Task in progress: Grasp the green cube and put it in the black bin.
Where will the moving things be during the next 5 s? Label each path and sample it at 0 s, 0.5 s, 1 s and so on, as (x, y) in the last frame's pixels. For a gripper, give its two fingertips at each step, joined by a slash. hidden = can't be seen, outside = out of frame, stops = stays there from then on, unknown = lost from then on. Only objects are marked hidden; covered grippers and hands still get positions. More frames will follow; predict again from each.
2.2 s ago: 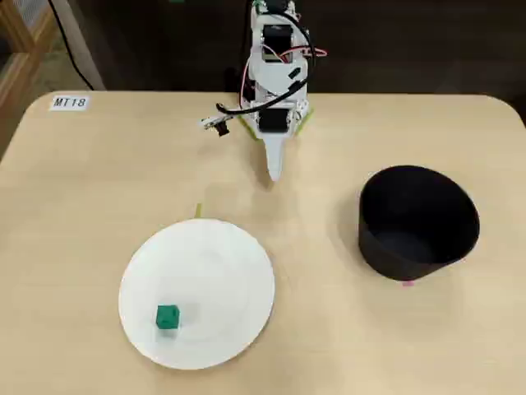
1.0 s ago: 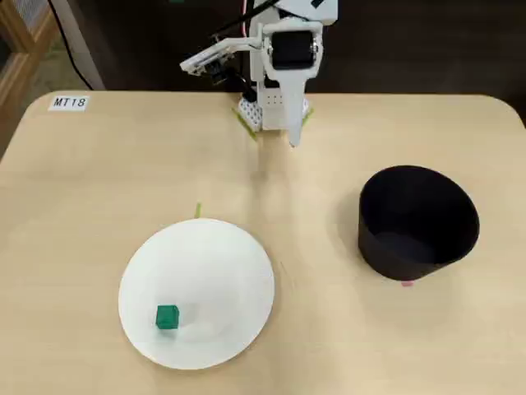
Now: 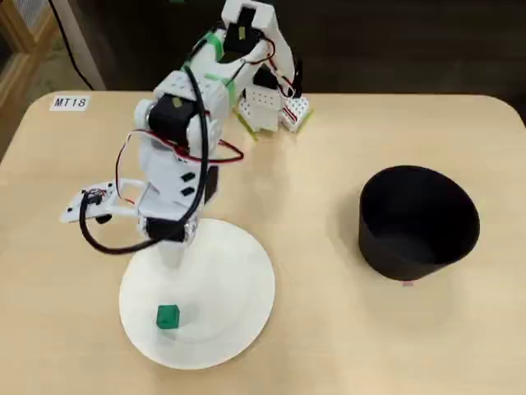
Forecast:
green cube: (168, 317) (168, 317) (168, 317) (168, 316) (169, 316) (173, 310) (189, 283) (205, 255) (311, 204) (414, 189) (423, 201)
white robot gripper: (173, 267)/(178, 259) (168, 290)/(178, 273) (163, 311)/(177, 286) (163, 318)/(175, 294) (162, 324)/(173, 302) (164, 324)/(174, 303) (177, 294)/(191, 274) (190, 265)/(209, 246) (303, 213)/(310, 196) (419, 201)/(408, 183) (442, 209)/(421, 187)

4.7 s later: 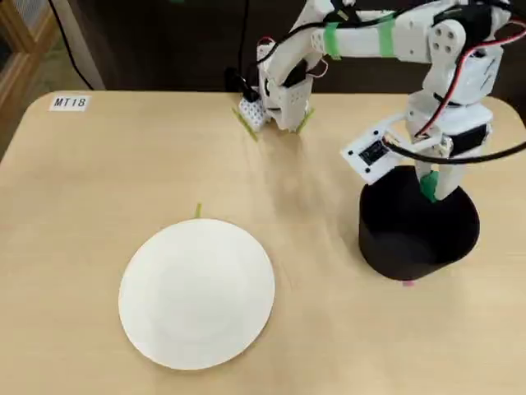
green cube: (431, 186) (418, 211) (398, 218) stops
white robot gripper: (440, 198)/(424, 181) (444, 217)/(419, 190) (442, 226)/(416, 196) (313, 172)/(311, 166) (293, 152)/(293, 147) (287, 170)/(286, 165) (282, 178)/(282, 173) (280, 184)/(280, 179) stops

